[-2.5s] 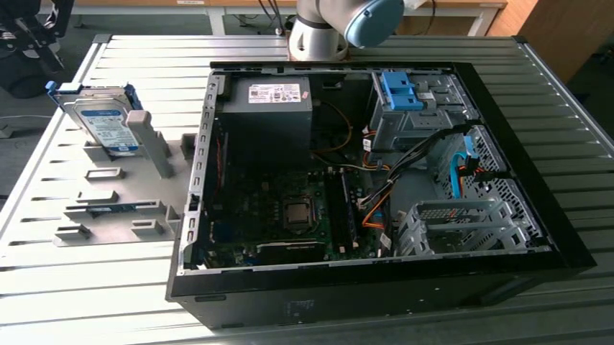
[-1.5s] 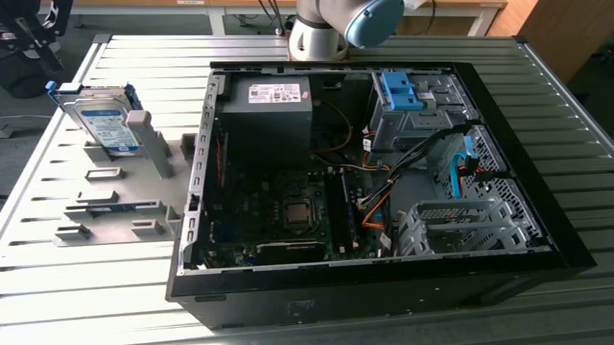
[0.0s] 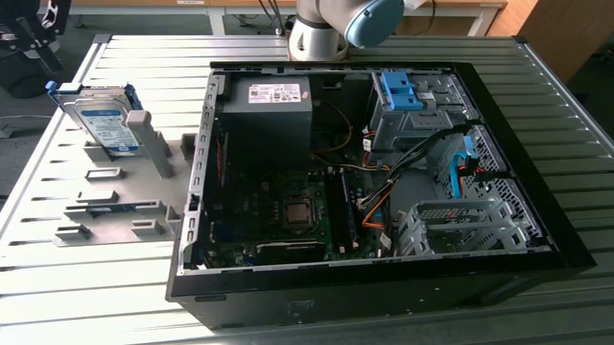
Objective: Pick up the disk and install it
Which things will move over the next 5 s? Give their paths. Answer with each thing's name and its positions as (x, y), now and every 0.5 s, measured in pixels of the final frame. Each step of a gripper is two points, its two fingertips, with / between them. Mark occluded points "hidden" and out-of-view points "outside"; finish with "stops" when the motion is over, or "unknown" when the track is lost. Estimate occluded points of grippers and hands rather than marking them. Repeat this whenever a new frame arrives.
gripper: (60, 70)/(60, 71) (60, 70)/(59, 71) (59, 70)/(59, 71) (59, 71)/(59, 71) (59, 72)/(59, 72) (60, 73)/(59, 73) (60, 74)/(59, 74) (60, 75)/(60, 75) (60, 78)/(60, 78) (63, 76)/(57, 82) (69, 74)/(55, 88)

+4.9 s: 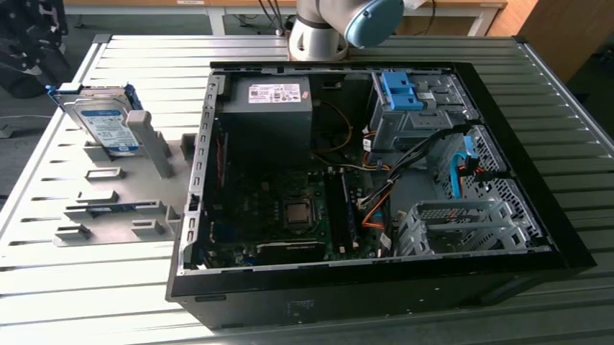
gripper: (67, 75)/(56, 86) (73, 74)/(56, 94) (74, 76)/(58, 96) (74, 76)/(58, 96) (74, 76)/(58, 96) (75, 76)/(59, 96) (76, 79)/(61, 99) (78, 82)/(64, 102) (79, 83)/(65, 103) (81, 87)/(67, 107) (82, 90)/(70, 110)

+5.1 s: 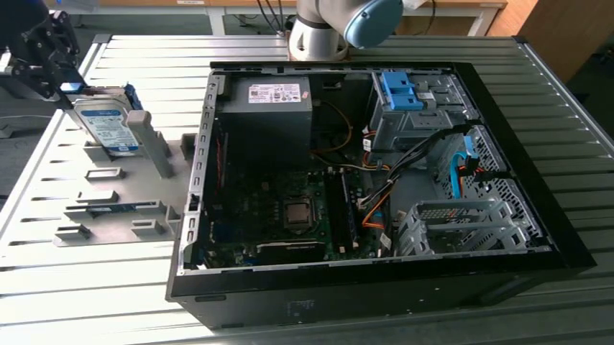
gripper: (82, 91)/(70, 111) (83, 94)/(71, 113) (84, 96)/(73, 115) (84, 99)/(75, 115) (85, 99)/(76, 115) (86, 100)/(77, 116) stops

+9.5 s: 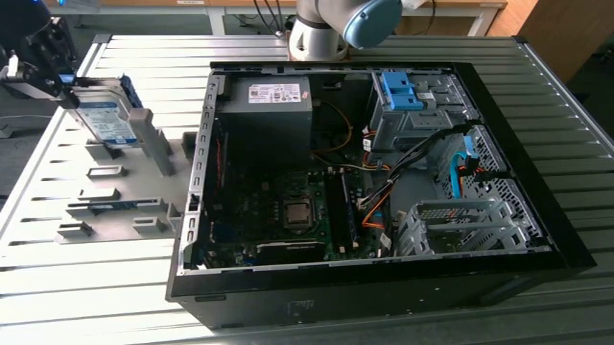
hard disk in blue caddy: (103, 112) (100, 108) (97, 103) (94, 98) (92, 95) (91, 93) stops
gripper: (80, 97)/(74, 109) (77, 91)/(70, 104) (73, 86)/(66, 98) (68, 79)/(61, 91) (65, 74)/(58, 87) stops

